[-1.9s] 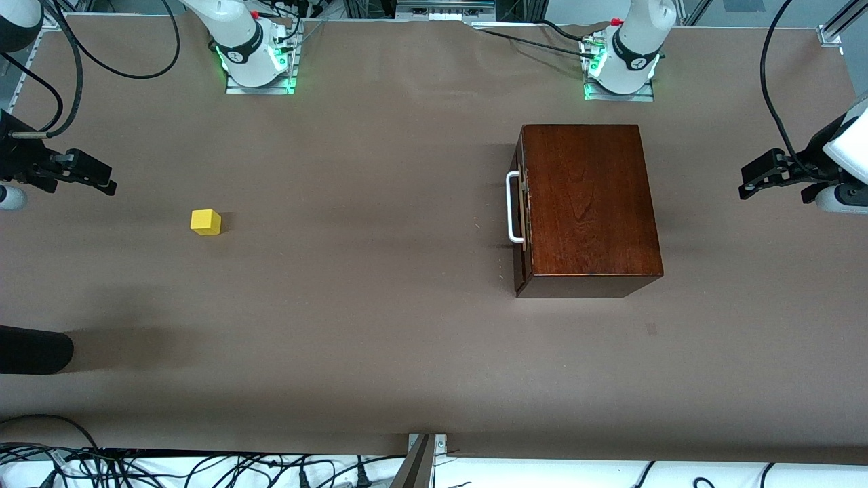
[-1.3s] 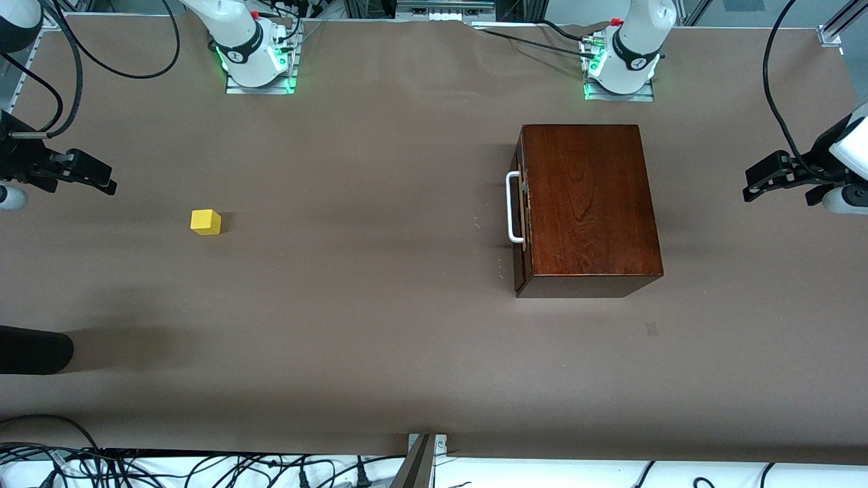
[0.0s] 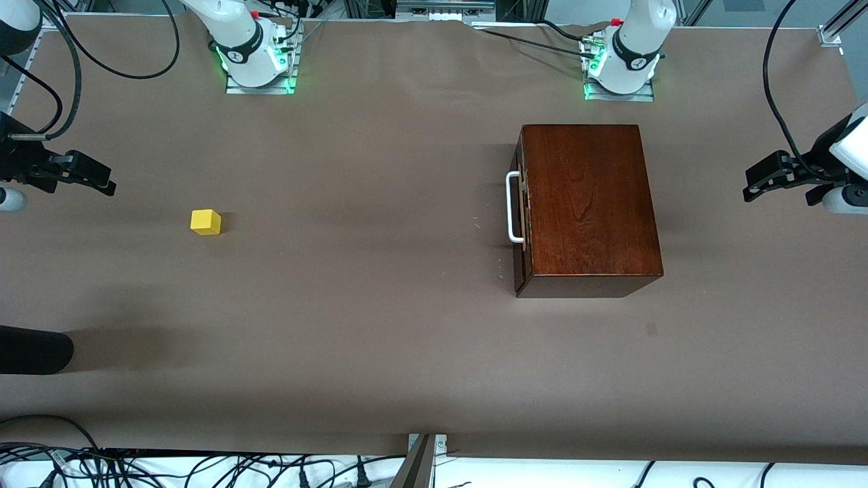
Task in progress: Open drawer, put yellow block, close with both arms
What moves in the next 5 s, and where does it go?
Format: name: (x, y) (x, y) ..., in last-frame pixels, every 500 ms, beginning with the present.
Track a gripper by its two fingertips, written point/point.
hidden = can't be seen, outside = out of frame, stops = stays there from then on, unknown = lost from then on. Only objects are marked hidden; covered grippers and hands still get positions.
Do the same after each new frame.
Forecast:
robot's left gripper: (748, 195)/(806, 198) (748, 195)/(806, 198) (748, 195)/(806, 198) (748, 195)/(806, 198) (747, 195)/(806, 198) (740, 195)/(799, 199) (695, 195)/(754, 201) (578, 195)/(631, 199) (495, 182)/(542, 184) (469, 194)/(509, 198) (470, 204)/(507, 205)

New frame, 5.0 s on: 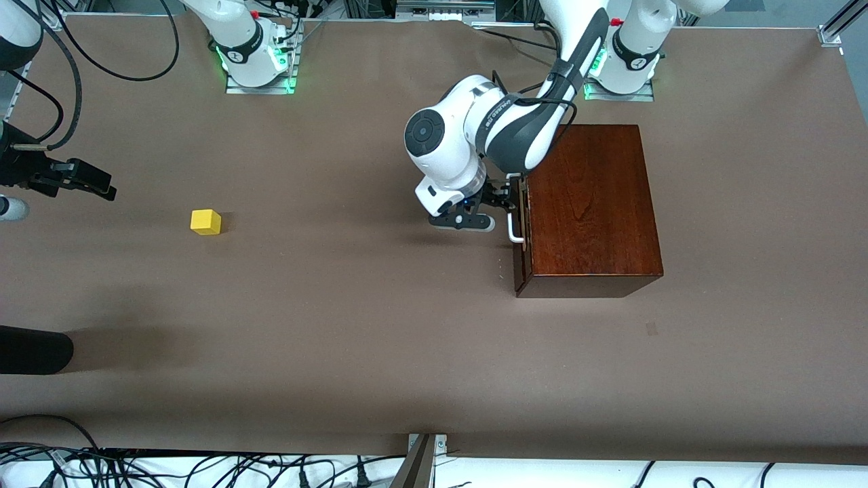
wooden drawer with white handle: (576, 207) (576, 207) (576, 207) (573, 207) (567, 207) (552, 207) (537, 207) (524, 207) stops
robot's left gripper: (470, 205)/(508, 207) (480, 217)/(516, 218) (481, 217)/(518, 218) (472, 211)/(509, 209) (458, 207)/(494, 204) (444, 208)/(479, 203) (432, 207)/(468, 203) (416, 203)/(453, 199) (413, 199)/(450, 195) (416, 180)/(458, 175) (485, 199)/(535, 189)
robot's right gripper: (58, 192)/(111, 195) (59, 192)/(112, 195) (59, 192)/(112, 195) (79, 202)/(129, 206) (114, 222)/(158, 225) (147, 227)/(188, 229) (162, 226)/(200, 225) (169, 224)/(206, 222) (173, 226)/(210, 222) (178, 226)/(214, 222) (186, 225)/(221, 221)

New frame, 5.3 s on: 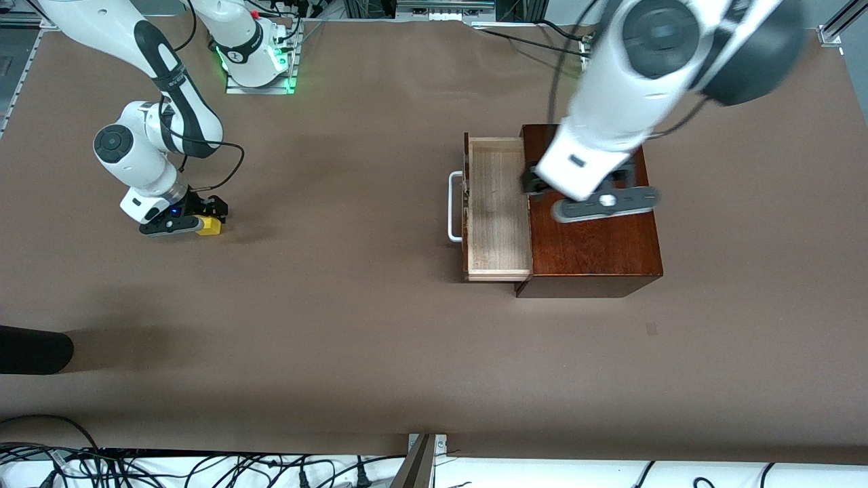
yellow block: (208, 222) (201, 224) (192, 227) (173, 230) (194, 226) (215, 223) (277, 204) (350, 194) (426, 189) (465, 191) (488, 193)
robot's left gripper: (536, 194)/(590, 187) (651, 185)/(706, 185) (699, 184)/(751, 186) (718, 188)/(772, 188) (730, 185)/(784, 184) (732, 187)/(787, 186) stops
robot's right gripper: (186, 225)/(220, 220) (191, 225)/(212, 222) (184, 227)/(205, 223) (150, 233)/(173, 229) (135, 234)/(163, 228) (192, 225)/(221, 216) (262, 206)/(289, 194) (344, 191)/(368, 175) (415, 192)/(435, 173) (452, 201)/(465, 179) (480, 208)/(486, 187)

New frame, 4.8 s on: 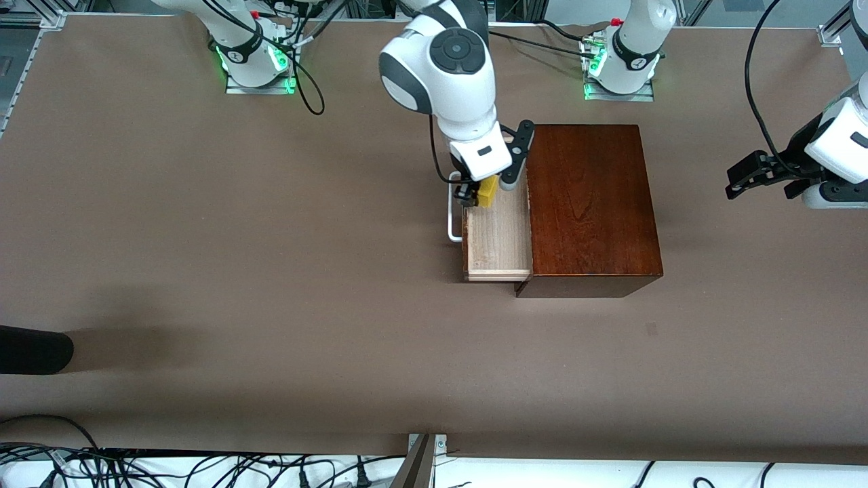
yellow block: (484, 191) (494, 196) (495, 201) (493, 205) stops
robot's left gripper: (730, 193)/(785, 192) (730, 193)/(785, 192) (730, 193)/(785, 192) (730, 193)/(785, 192) (730, 193)/(785, 192) (730, 193)/(785, 192) (729, 193)/(783, 193) (723, 200)/(777, 201) (709, 206)/(761, 207) (640, 204)/(692, 202) (523, 191)/(572, 181)
robot's right gripper: (473, 204)/(481, 182) (487, 209)/(489, 188) (487, 213)/(488, 193) (489, 217)/(490, 198) (487, 221)/(488, 194) (479, 209)/(482, 174) (428, 228)/(438, 189) (378, 246)/(395, 206) (291, 272)/(321, 233) (203, 257)/(248, 231) (150, 226)/(200, 213)

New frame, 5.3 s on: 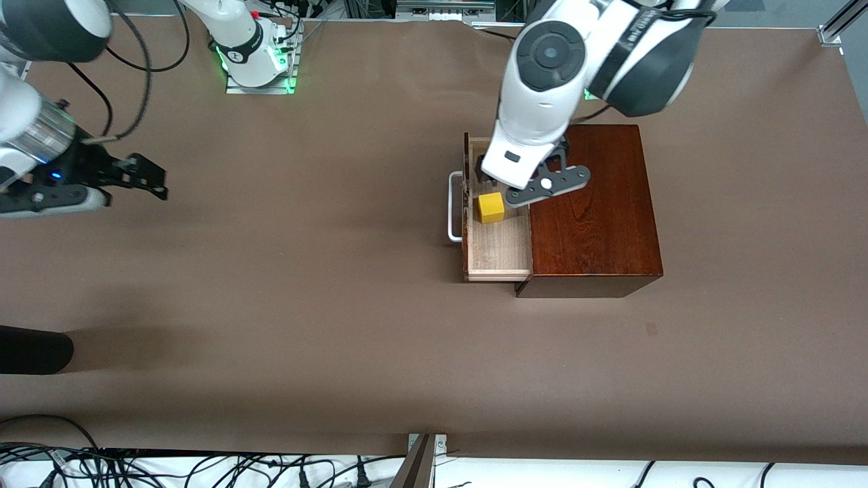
wooden drawer with white handle: (519, 207) (519, 207) (519, 207) (519, 207) (519, 207) (519, 207) (519, 207) (526, 208) (535, 209) (561, 209) (573, 208)
robot's left gripper: (493, 180)/(539, 166) (457, 182)/(498, 163) (425, 181)/(460, 159) (418, 198)/(443, 170) (419, 208)/(444, 180) (422, 209)/(439, 195) (451, 216)/(451, 216) (461, 224)/(461, 224) (467, 222)/(468, 221) (492, 223)/(492, 223) (522, 235)/(523, 235)
robot's right gripper: (110, 201)/(162, 196) (69, 180)/(122, 180) stops

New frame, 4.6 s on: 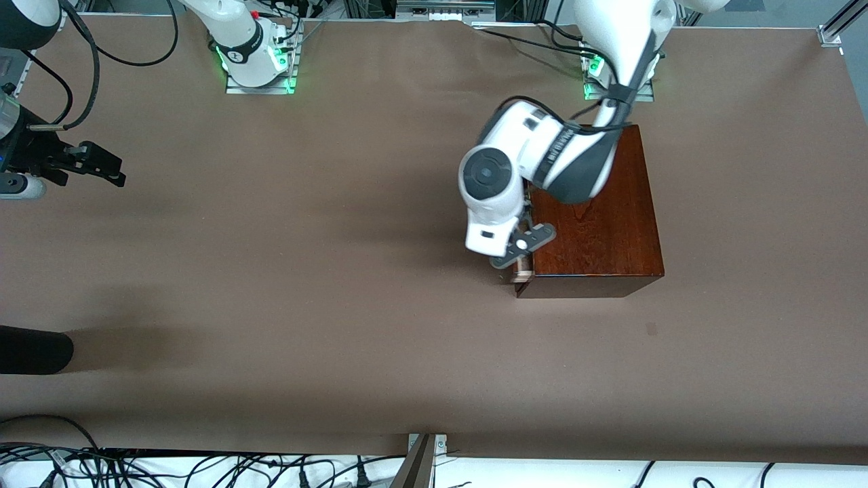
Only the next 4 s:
robot's left gripper: (503, 227)/(503, 227) (522, 235)/(522, 235) (497, 215)/(516, 206) (533, 218)/(580, 206) (604, 221)/(657, 220) (666, 217)/(718, 218) (695, 202)/(750, 202) (688, 190)/(741, 191) (682, 180)/(736, 182)

